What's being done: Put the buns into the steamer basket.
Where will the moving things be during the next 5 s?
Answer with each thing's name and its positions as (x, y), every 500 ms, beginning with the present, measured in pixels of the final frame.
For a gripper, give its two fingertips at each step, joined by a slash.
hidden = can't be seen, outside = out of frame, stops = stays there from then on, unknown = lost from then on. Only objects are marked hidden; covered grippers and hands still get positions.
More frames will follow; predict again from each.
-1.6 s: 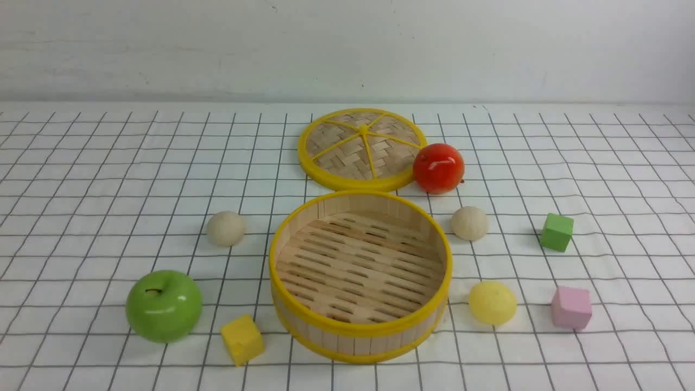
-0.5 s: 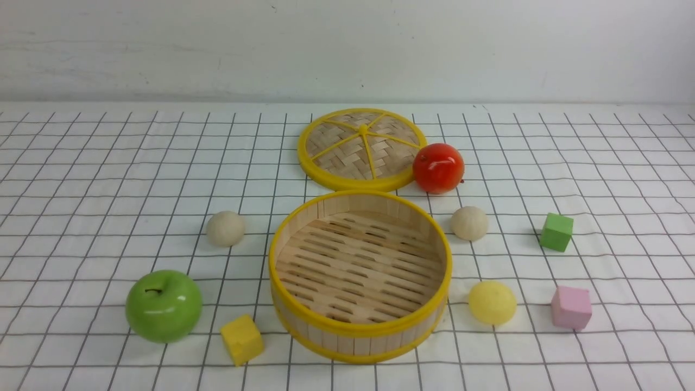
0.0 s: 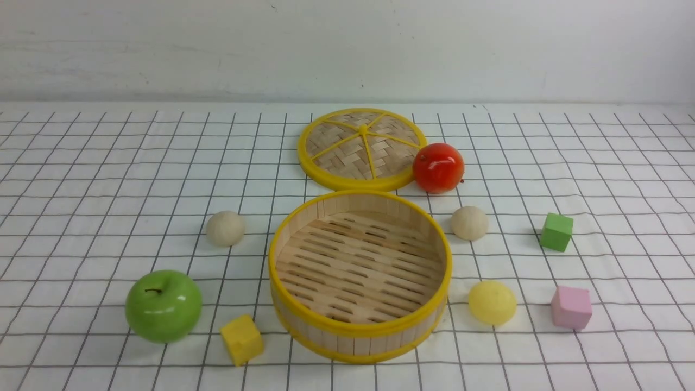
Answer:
white bun: (226, 228) (226, 228) (226, 228) (226, 228) (226, 228) (226, 228) (226, 229) (225, 230) (238, 233) (307, 239) (347, 240)
robot's left gripper: outside outside (44, 237)/(72, 228) (102, 236)/(124, 222) (158, 173)/(180, 170) (208, 207)/(227, 206) (214, 205)/(232, 204) (211, 223)/(229, 223) (228, 211)/(228, 211) (337, 193)/(337, 193) (335, 223)/(349, 223)

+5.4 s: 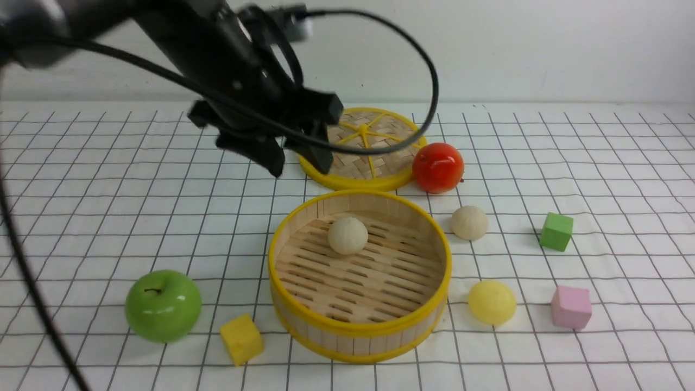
robot's left gripper: (284, 166)/(327, 167) outside outside outside outside outside outside stops

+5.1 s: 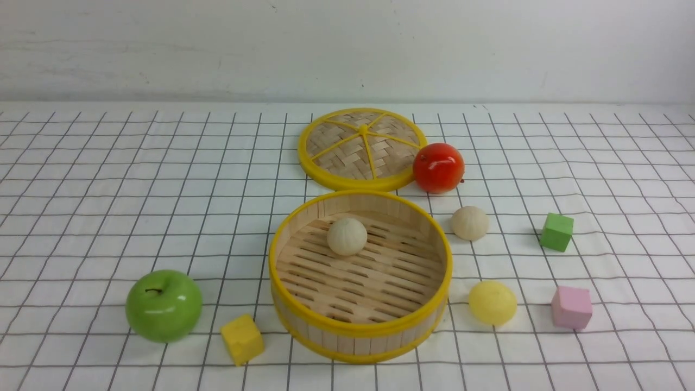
white bun: (469, 223) (469, 223) (469, 223) (469, 223) (470, 213) (471, 202) (472, 192) (377, 233) (330, 292) stops
robot's right gripper: outside outside (666, 195)/(693, 197) (538, 205)/(561, 205) (469, 203)/(488, 204) (466, 213)/(478, 213) (475, 179)/(476, 180) (348, 232)/(349, 232) (320, 279)/(340, 272) (408, 222)/(444, 209) (482, 273)/(514, 257)

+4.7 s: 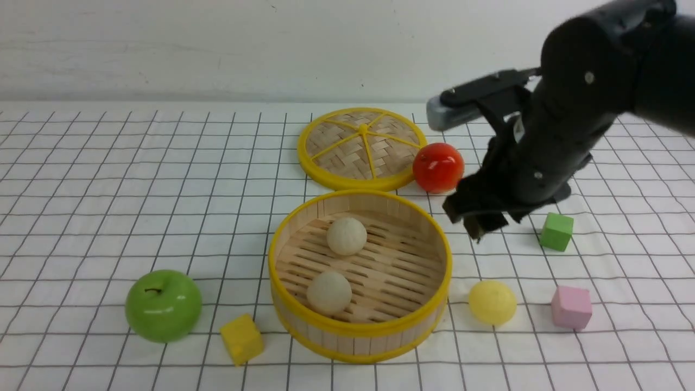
yellow bun: (492, 302) (492, 302) (494, 297) (498, 285) (465, 258) (413, 240) (413, 266) stops
robot's right gripper: (466, 229)/(503, 212) (496, 267)/(523, 257) (485, 290)/(507, 285) (497, 296)/(500, 295) (483, 216)/(483, 216) (409, 238)/(413, 237) (398, 234)/(424, 229) (602, 184)/(619, 180) outside outside outside

